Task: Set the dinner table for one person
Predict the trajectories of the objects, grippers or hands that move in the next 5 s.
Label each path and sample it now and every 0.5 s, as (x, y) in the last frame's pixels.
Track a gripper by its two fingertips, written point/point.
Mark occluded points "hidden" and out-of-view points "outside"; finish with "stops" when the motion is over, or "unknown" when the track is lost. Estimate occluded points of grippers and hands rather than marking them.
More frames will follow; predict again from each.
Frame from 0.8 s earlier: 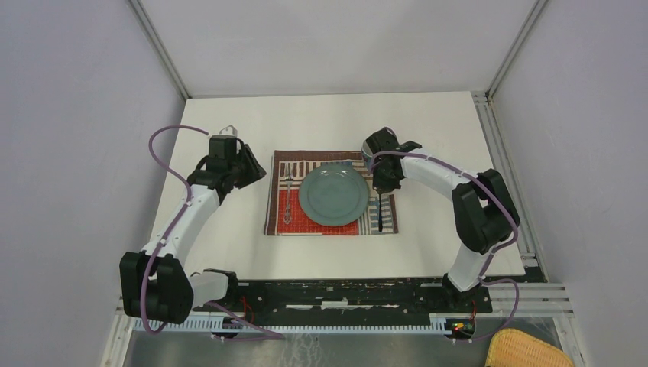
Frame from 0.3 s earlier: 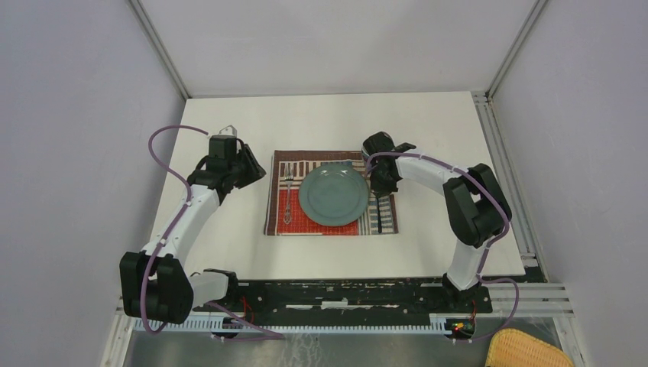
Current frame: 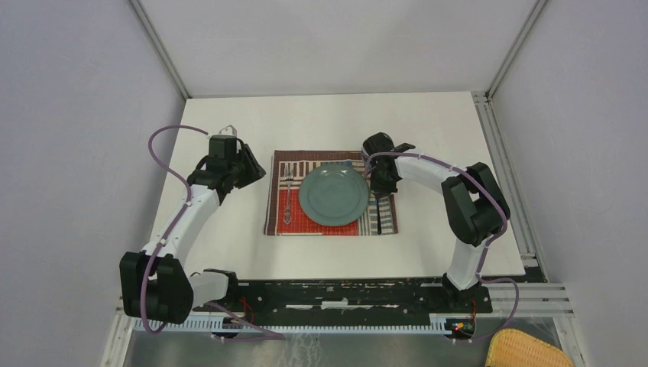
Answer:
robot's left gripper: (254, 176)/(263, 171) (254, 176)/(263, 172) (254, 176)/(264, 171) (250, 176)/(262, 170) (234, 174)/(258, 162) (224, 173)/(251, 163) (218, 164)/(246, 154) (224, 170)/(251, 165) (228, 173)/(255, 169) (228, 172)/(253, 168) (227, 178)/(252, 174)
robot's right gripper: (378, 196)/(378, 196) (378, 196)/(378, 196) (379, 188)/(383, 188) (378, 161)/(408, 161) (382, 153)/(412, 152) (386, 142)/(418, 140) (389, 148)/(419, 145) (411, 149)/(443, 149) (428, 161)/(458, 164) (433, 164)/(463, 168) (425, 173)/(453, 174)

